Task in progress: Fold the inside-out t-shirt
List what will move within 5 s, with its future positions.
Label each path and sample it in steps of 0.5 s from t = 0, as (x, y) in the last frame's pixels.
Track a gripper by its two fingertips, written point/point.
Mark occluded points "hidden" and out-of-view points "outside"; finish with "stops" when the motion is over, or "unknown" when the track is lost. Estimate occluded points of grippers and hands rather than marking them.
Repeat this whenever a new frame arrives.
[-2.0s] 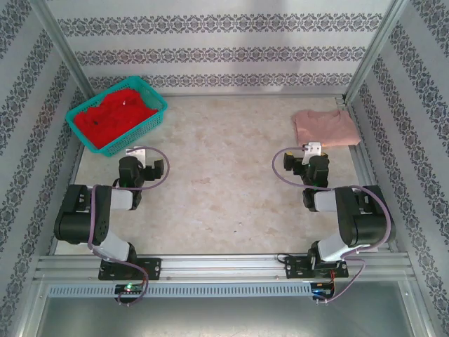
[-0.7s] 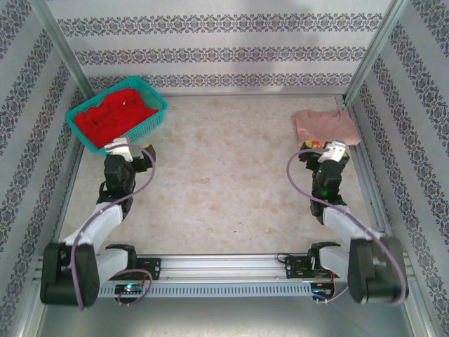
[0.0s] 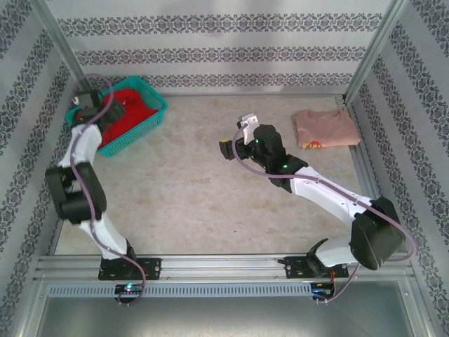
red t-shirt: (114, 117) (114, 117) (117, 116) (107, 90) (169, 118) (205, 143) (210, 154) stops
teal plastic basket: (116, 116) (116, 116) (116, 116) (116, 116) (116, 116) (117, 114) (119, 112) (122, 119) (123, 119) (109, 117) (105, 117)
robot's left gripper: (97, 124)/(117, 110) (102, 132)/(121, 122) (115, 129)/(118, 128) (97, 80)/(98, 80) (153, 45)/(155, 45) (139, 97)/(165, 100) (128, 119)/(150, 126) (129, 118)/(150, 123) (137, 131)/(153, 137) (137, 126)/(143, 128) (124, 118)/(145, 117)
robot's right gripper: (224, 140)/(247, 130) (225, 148)/(248, 138) (225, 149)/(247, 140) (226, 146)/(249, 139) (258, 127)/(284, 126) (262, 133)/(288, 132) (244, 144)/(268, 141) (241, 144)/(264, 141) (237, 147)/(260, 144) (237, 148)/(259, 145) (246, 156)/(265, 154)

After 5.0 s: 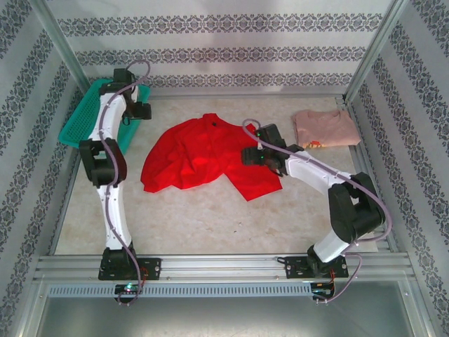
red t-shirt: (210, 154) (211, 154) (215, 152) (222, 158) (229, 164) (231, 164) (230, 159) stops
robot's left gripper: (124, 118)/(145, 117) (153, 164)/(173, 160) (169, 174)/(169, 174) (156, 98)/(156, 98) (181, 151)/(181, 151) (184, 137)/(184, 137) (183, 136)/(183, 136) (180, 136)/(180, 136) stops
robot's right gripper: (246, 156)/(266, 155) (259, 162)/(260, 162) (272, 131)/(272, 131) (333, 65)/(334, 65) (258, 96)/(273, 97) (226, 203)/(239, 190) (227, 207)/(232, 202) (237, 164)/(237, 164) (259, 163)/(260, 163) (252, 167)/(257, 166) (255, 162)/(256, 162)

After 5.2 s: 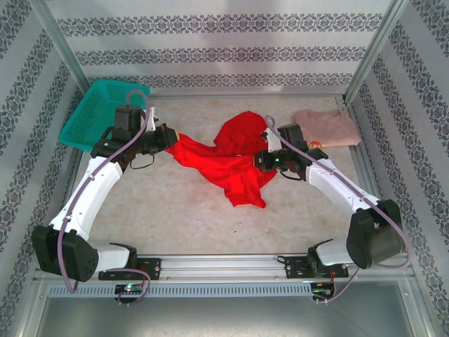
red t-shirt: (232, 157) (224, 147) (215, 137) (215, 133) (221, 128) (228, 62) (232, 115) (232, 143) stops
robot's left gripper: (178, 137)/(178, 137) (177, 136)/(178, 136) (170, 105)/(170, 105) (157, 64)/(157, 64) (156, 99)/(156, 99) (155, 10)/(155, 10) (188, 125)/(189, 125) (191, 178)/(207, 177) (230, 194)/(237, 208) (236, 196)/(236, 196) (233, 168)/(233, 168)
robot's right gripper: (255, 160)/(255, 160) (270, 154)/(270, 154) (288, 111)/(289, 111) (308, 83)/(309, 83) (313, 96)/(314, 96) outside (315, 119)/(315, 119) (278, 170)/(291, 171) (281, 169)/(294, 172) (281, 172)/(294, 176) (254, 190)/(268, 188)

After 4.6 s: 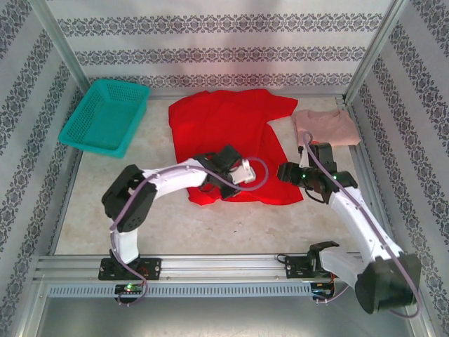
robot's left gripper: (237, 190)/(237, 190) (234, 168)/(234, 168) (229, 168)/(229, 168) (222, 168)/(233, 179) (239, 170)/(239, 170) (233, 148)/(234, 148) (232, 151)/(233, 151) (239, 146)/(239, 146) (249, 142)/(250, 142) (250, 135)/(251, 135) (240, 136)/(241, 136)
robot's right gripper: (280, 172)/(293, 176) (248, 190)/(264, 186) (247, 175)/(248, 175) (246, 161)/(247, 161) (255, 162)/(259, 164) (231, 197)/(237, 191) (228, 167)/(234, 163) (231, 161)/(238, 157) (224, 154)/(234, 149) (228, 151)/(243, 145) (233, 153)/(247, 148)

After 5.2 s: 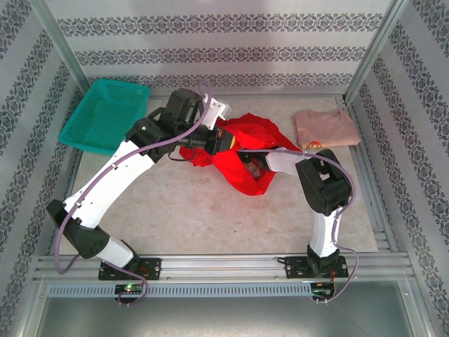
red t-shirt: (241, 149) (242, 160) (237, 157) (233, 152) (231, 148) (229, 152) (225, 154) (215, 152) (214, 147) (221, 149) (229, 151)
robot's left gripper: (233, 141)/(234, 141) (210, 128)/(210, 128) (221, 128)/(222, 128) (219, 122)/(219, 122) (207, 119)/(208, 119) (191, 118)/(192, 118) (154, 104)/(154, 104) (180, 117)/(181, 117) (179, 140)/(179, 140) (166, 162)/(178, 157) (211, 136)/(223, 134)
robot's right gripper: (231, 153)/(244, 148) (235, 163)/(248, 155) (234, 156)/(248, 148) (234, 153)/(247, 148) (236, 151)/(236, 151) (236, 157)/(237, 157) (231, 164)/(232, 164) (212, 144)/(212, 144) (243, 105)/(243, 105) (250, 114)/(250, 114) (244, 118)/(245, 118)

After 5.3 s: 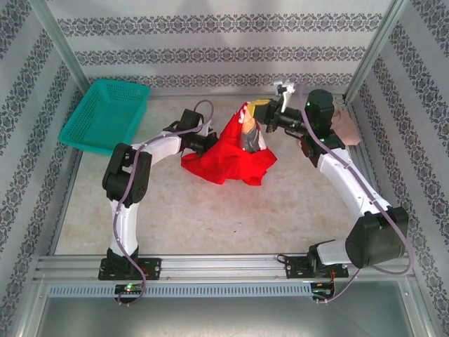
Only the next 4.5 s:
red t-shirt: (233, 152) (228, 157) (220, 171) (217, 177) (217, 178) (213, 181) (210, 184) (209, 183) (209, 181) (211, 178)
robot's left gripper: (223, 150)/(223, 150) (178, 150)/(178, 150) (197, 163)/(211, 166) (224, 181)/(232, 190) (231, 176)/(231, 176) (228, 146)/(229, 146) (225, 151)/(225, 151) (221, 148)/(221, 147) (200, 135)/(200, 135) (181, 136)/(194, 134)
robot's right gripper: (249, 106)/(249, 106) (262, 129)/(262, 129) (263, 174)/(263, 173) (265, 169)/(265, 169) (266, 169)/(266, 169) (265, 155)/(275, 152) (229, 192)/(239, 183) (213, 177)/(221, 169) (231, 156)/(231, 156) (218, 134)/(218, 134)

